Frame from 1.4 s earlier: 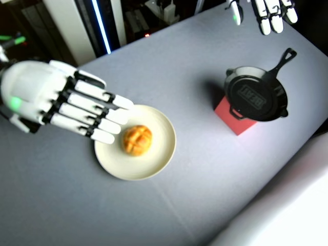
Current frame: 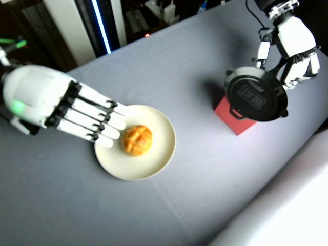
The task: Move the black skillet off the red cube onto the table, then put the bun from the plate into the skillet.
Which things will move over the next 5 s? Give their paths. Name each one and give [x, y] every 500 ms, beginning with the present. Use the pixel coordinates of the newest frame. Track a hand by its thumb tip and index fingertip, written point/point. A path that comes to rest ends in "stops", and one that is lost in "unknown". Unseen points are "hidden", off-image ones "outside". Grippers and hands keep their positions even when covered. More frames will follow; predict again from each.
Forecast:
black skillet: [258, 92] [255, 76] [242, 54] [194, 41] [187, 60] [184, 69] [184, 73] stops
golden bun: [137, 140] [137, 140] [137, 140] [137, 140] [137, 140] [137, 140] [137, 140] [137, 140] [143, 131] [158, 107] [173, 83]
left robot hand: [100, 99]/[127, 111] [102, 99]/[126, 112] [103, 98]/[126, 112] [103, 99]/[125, 112] [102, 100]/[125, 113] [102, 100]/[125, 114] [105, 105]/[132, 118] [114, 116]/[145, 130] [133, 119]/[161, 132] [151, 96]/[175, 104] [170, 73]/[188, 75]
right robot hand: [259, 69]/[281, 84] [260, 52]/[280, 65] [254, 32]/[271, 45] [222, 25]/[231, 40] [214, 39]/[223, 54] [213, 42]/[225, 55] [211, 41]/[232, 54] [209, 37]/[239, 47] [208, 33]/[243, 39] [210, 27]/[247, 37] [212, 22]/[250, 36]

